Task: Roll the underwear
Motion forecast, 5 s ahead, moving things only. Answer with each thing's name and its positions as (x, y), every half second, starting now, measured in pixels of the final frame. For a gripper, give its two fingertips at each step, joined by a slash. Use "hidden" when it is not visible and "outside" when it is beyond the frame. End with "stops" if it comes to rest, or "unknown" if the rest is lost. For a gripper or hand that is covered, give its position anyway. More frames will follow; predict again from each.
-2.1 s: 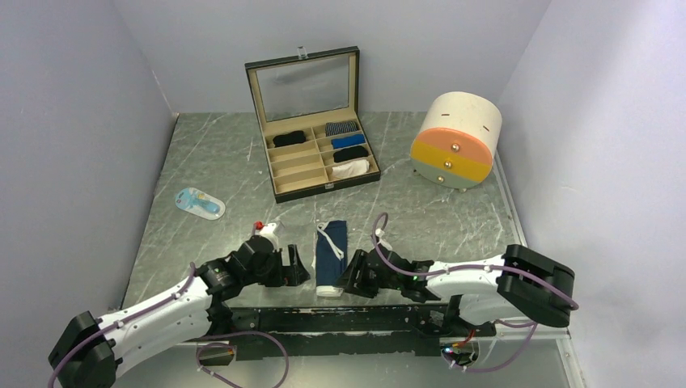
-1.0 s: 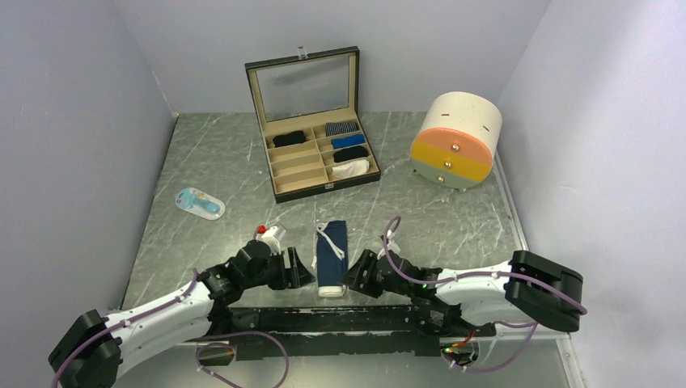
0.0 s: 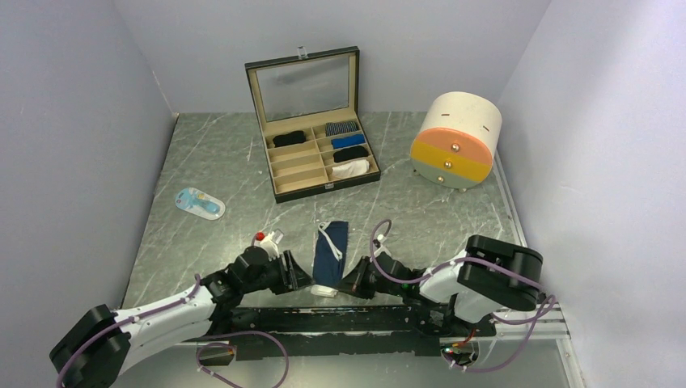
robot's right gripper: (335, 287)/(335, 287) (331, 287)/(331, 287) (326, 279)/(334, 279) (328, 282)/(333, 267) (338, 299)/(333, 283) (332, 296)/(326, 284) (328, 294)/(324, 285) (327, 292)/(324, 287) (327, 296)/(323, 289) (324, 290)/(324, 290) (319, 289)/(319, 289)

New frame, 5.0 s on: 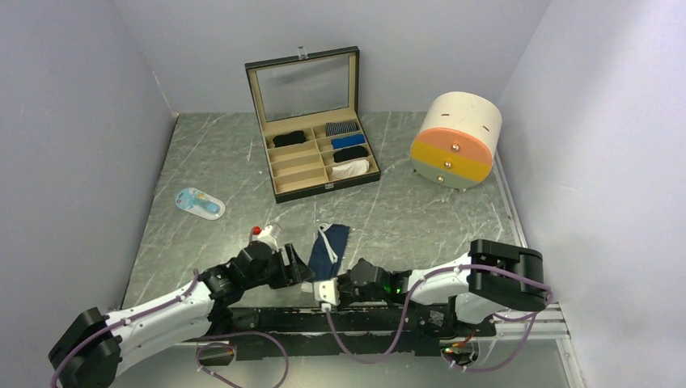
robot's left gripper: (296, 277)/(313, 273) (285, 275)/(307, 270) (291, 272)/(312, 272) (302, 275)/(317, 279) (307, 275)/(318, 277) (309, 272)/(317, 271) (310, 269)/(322, 268) (304, 267)/(320, 264) (308, 267)/(320, 261) (314, 265)/(320, 260) (316, 263)/(318, 262)
robot's right gripper: (319, 289)/(319, 289) (322, 290)/(322, 290) (326, 280)/(326, 280) (328, 276)/(328, 276) (328, 276)/(330, 276) (326, 275)/(333, 273) (329, 272)/(329, 272) (332, 269)/(332, 269) (333, 267)/(333, 267) (334, 266)/(334, 266) (333, 263)/(339, 263)

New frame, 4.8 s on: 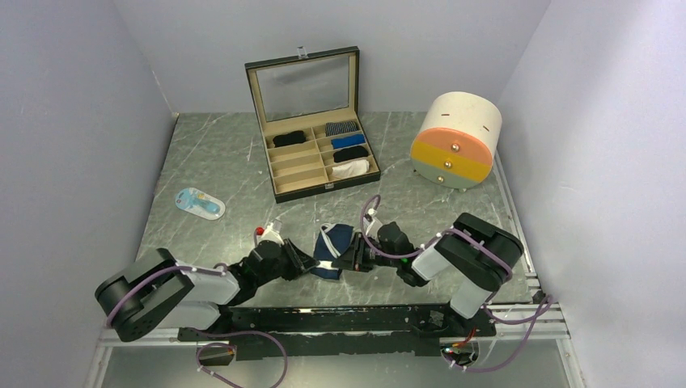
robot's left gripper: (315, 264)/(317, 262) (317, 263)/(319, 262) (318, 262)/(320, 262) (320, 262)/(322, 261) (320, 262)/(322, 262) (297, 261)/(313, 254) (298, 267)/(312, 258) (308, 271)/(319, 262) (318, 266)/(318, 265) (311, 268)/(311, 267) (309, 268)/(310, 268)
robot's right gripper: (332, 264)/(335, 265) (339, 247)/(347, 240) (331, 290)/(330, 273) (333, 279)/(332, 264) (333, 267)/(333, 266) (326, 272)/(326, 272) (327, 274)/(327, 274) (325, 273)/(325, 273) (324, 282)/(328, 269) (317, 282)/(319, 267) (311, 284)/(313, 271)

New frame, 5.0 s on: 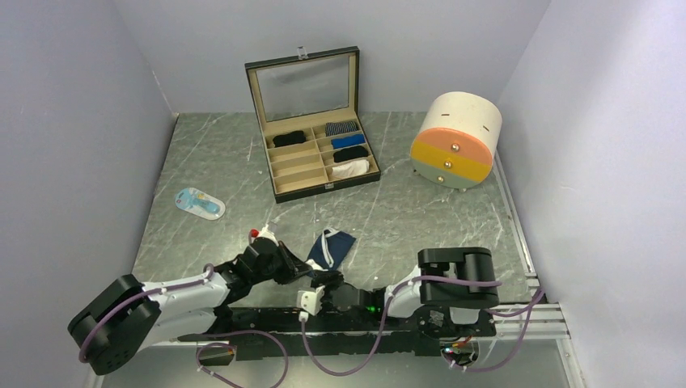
robot's left gripper: (310, 268)/(310, 268) (304, 272)/(309, 268) (289, 272)/(305, 260) (287, 270)/(304, 261) (291, 270)/(306, 265) (300, 268)/(310, 263) (306, 265)/(311, 262) (308, 263)/(313, 261) (307, 263)/(313, 261) (305, 263)/(319, 257) (307, 263)/(321, 254)
robot's right gripper: (311, 285)/(313, 272) (313, 279)/(313, 279) (316, 284)/(316, 284) (315, 278)/(315, 277) (317, 273)/(317, 273) (318, 270)/(318, 270) (320, 267)/(324, 267) (324, 268)/(332, 257) (317, 272)/(321, 260) (320, 267)/(320, 267) (323, 265)/(324, 265)

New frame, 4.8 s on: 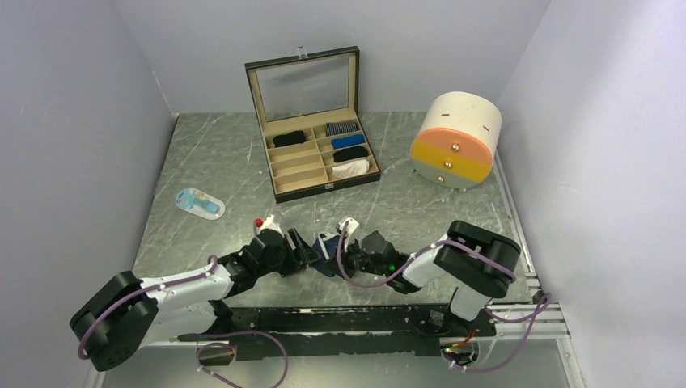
navy underwear with white trim: (328, 254) (329, 255) (330, 256) hidden hidden (335, 258) (337, 259) (334, 260) (328, 262) (322, 264) (319, 265)
robot's left gripper: (305, 264)/(320, 255) (308, 260)/(314, 255) (309, 257)/(313, 254) (309, 257)/(313, 255) (307, 257)/(312, 255) (303, 259)/(319, 251) (315, 260)/(325, 254) (326, 256)/(328, 255) (311, 262)/(311, 262) (302, 265)/(303, 265) (300, 266)/(304, 264)
robot's right gripper: (323, 265)/(323, 265) (323, 267)/(325, 264) (318, 272)/(324, 259) (320, 264)/(328, 246) (319, 268)/(321, 263) (332, 267)/(333, 266) (333, 266)/(333, 266) (333, 269)/(335, 266) (318, 269)/(327, 249) (311, 290)/(314, 272) (313, 280)/(313, 279)

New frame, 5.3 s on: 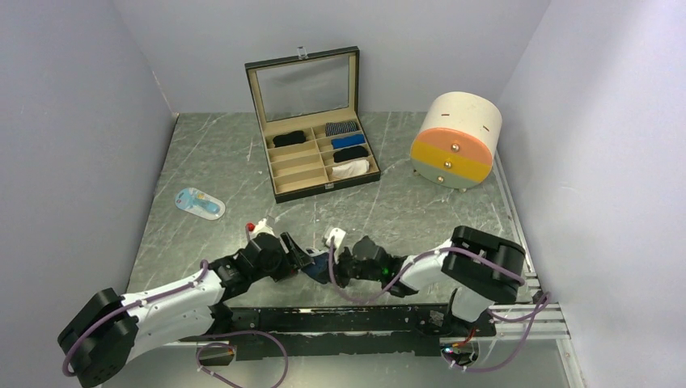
robot's left gripper: (296, 267)/(311, 258) (300, 266)/(313, 258) (307, 264)/(314, 259) (308, 262)/(312, 259) (309, 261)/(312, 259) (306, 262)/(316, 255) (304, 263)/(318, 254) (315, 258)/(322, 254) (316, 257)/(321, 255) (316, 257)/(321, 255) (307, 261)/(323, 252)
robot's right gripper: (317, 274)/(317, 274) (322, 270)/(322, 270) (321, 271)/(322, 269) (322, 258)/(331, 248) (312, 273)/(318, 258) (314, 266)/(315, 265) (324, 264)/(325, 264) (327, 265)/(329, 263) (322, 256)/(330, 245) (324, 271)/(329, 262) (328, 263)/(329, 262)

